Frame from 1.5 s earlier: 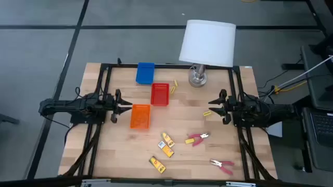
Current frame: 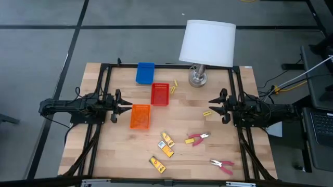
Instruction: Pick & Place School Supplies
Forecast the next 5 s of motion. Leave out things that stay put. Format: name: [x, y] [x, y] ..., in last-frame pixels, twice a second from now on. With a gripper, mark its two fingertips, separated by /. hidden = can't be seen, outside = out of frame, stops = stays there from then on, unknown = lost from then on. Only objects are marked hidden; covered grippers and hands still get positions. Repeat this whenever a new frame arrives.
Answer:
robot's left gripper: [133, 105]/[132, 108] [133, 105]/[132, 108] [132, 98]/[132, 101] [117, 85]/[115, 86] [138, 85]/[138, 88] [160, 108]/[158, 113] [165, 124]/[159, 130] [168, 133]/[162, 139] [169, 134]/[164, 139] [170, 135]/[165, 140] [168, 135]/[163, 140]
robot's right gripper: [209, 107]/[209, 102] [211, 104]/[209, 102] [212, 93]/[211, 93] [218, 89]/[215, 89] [225, 91]/[221, 89] [223, 92]/[219, 89] [224, 90]/[221, 86] stops

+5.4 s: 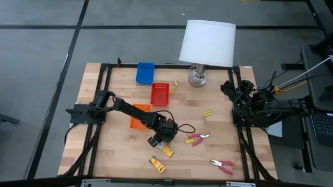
yellow glue tube: [168, 139] [168, 138] hidden [145, 70] [146, 71] [148, 73] [149, 75] stops
robot's left gripper: [167, 135]/[164, 139] [167, 136]/[166, 137] [168, 96]/[168, 97] [151, 79]/[152, 79] [146, 73]/[147, 73] [150, 73]/[153, 73] [152, 72]/[156, 74] [160, 112]/[158, 119] [162, 132]/[157, 141] [165, 142]/[159, 150] [167, 141]/[162, 149]
robot's right gripper: [224, 89]/[221, 86] [223, 89]/[220, 86] [224, 89]/[221, 86] [224, 89]/[221, 86] [224, 88]/[221, 85] [224, 87]/[221, 84] [224, 87]/[221, 84] [224, 87]/[221, 84] [223, 92]/[219, 89] [222, 98]/[218, 95] [224, 101]/[220, 98]

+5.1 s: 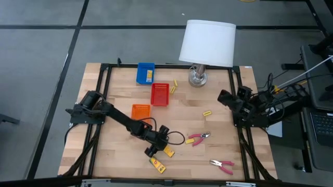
yellow pack with white label: [166, 149] [166, 150] [167, 150] [168, 146] [175, 128] [155, 87] hidden hidden hidden hidden [150, 74]
robot's left gripper: [167, 141]/[162, 149] [165, 145]/[160, 152] [165, 145]/[160, 153] [166, 145]/[164, 150] [173, 129]/[173, 135] [150, 86]/[156, 88] [142, 73]/[147, 73] [146, 74]/[151, 74] [147, 74]/[152, 74] [148, 71]/[154, 72] [162, 122]/[161, 129]
robot's right gripper: [224, 102]/[219, 99] [220, 106]/[216, 103] [214, 114]/[209, 110] [213, 114]/[209, 110] [214, 115]/[210, 111] [214, 114]/[210, 110] [213, 112]/[209, 108] [213, 111]/[210, 107] [213, 111]/[210, 107] [214, 113]/[211, 109] [217, 114]/[213, 109]

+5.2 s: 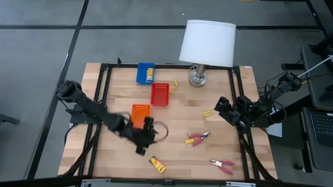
yellow pack with dark end: [158, 165] [158, 165] [158, 165] [158, 165] [158, 165] [158, 165] [158, 165] [162, 160] [171, 138] [170, 103] [149, 69]
robot's left gripper: [159, 134]/[157, 142] [154, 152]/[150, 161] [157, 157]/[152, 166] [157, 157]/[152, 165] [157, 156]/[152, 164] [157, 157]/[151, 164] [156, 156]/[152, 163] [157, 156]/[154, 161] [168, 138]/[169, 143] [172, 100]/[177, 103] [145, 74]/[151, 74]
robot's right gripper: [219, 113]/[215, 109] [216, 116]/[212, 112] [214, 117]/[210, 113] [214, 117]/[210, 113] [214, 117]/[210, 113] [214, 117]/[210, 113] [214, 117]/[210, 113] [213, 116]/[209, 113] [213, 116]/[209, 113] [212, 116]/[208, 112] [211, 113]/[208, 110]

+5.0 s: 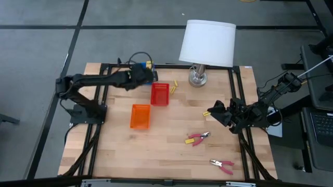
robot's left gripper: [145, 74]/[151, 74] [147, 74]/[152, 74] [145, 74]/[150, 74] [145, 74]/[150, 74] [146, 75]/[151, 74] [148, 73]/[154, 73] [163, 76]/[167, 77] [170, 126]/[171, 133] [183, 134]/[184, 141] [191, 131]/[192, 139] [190, 134]/[190, 140]
robot's right gripper: [211, 113]/[208, 110] [211, 113]/[208, 109] [211, 113]/[208, 109] [211, 113]/[208, 109] [211, 113]/[208, 109] [211, 113]/[208, 109] [211, 113]/[208, 110] [217, 127]/[211, 121] [211, 151]/[207, 145] [225, 149]/[223, 143] [226, 148]/[223, 142]

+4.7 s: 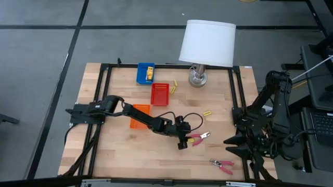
pink-handled pliers: [199, 138] [199, 138] [191, 129] [177, 115] [164, 105] [152, 115] [144, 118] [138, 118] [133, 121] [135, 121] [137, 122]
orange plastic basket: [140, 116] [140, 116] [140, 116] [140, 116] [139, 116] [133, 117] stops
robot's left gripper: [190, 131]/[191, 138] [189, 132]/[190, 139] [191, 136]/[191, 137] [193, 121]/[193, 122] [156, 108]/[156, 109] [140, 125]/[140, 125] [143, 121]/[143, 121] [134, 120]/[134, 120] [131, 118]/[131, 118] [135, 117]/[135, 117] [138, 115]/[138, 115]
robot's right gripper: [225, 148]/[223, 142] [226, 147]/[223, 142] [225, 145]/[223, 140] [223, 143]/[221, 137] [221, 141]/[220, 135] [220, 140]/[219, 134] [220, 139]/[219, 134] [220, 139]/[219, 133] [218, 142]/[217, 137] stops

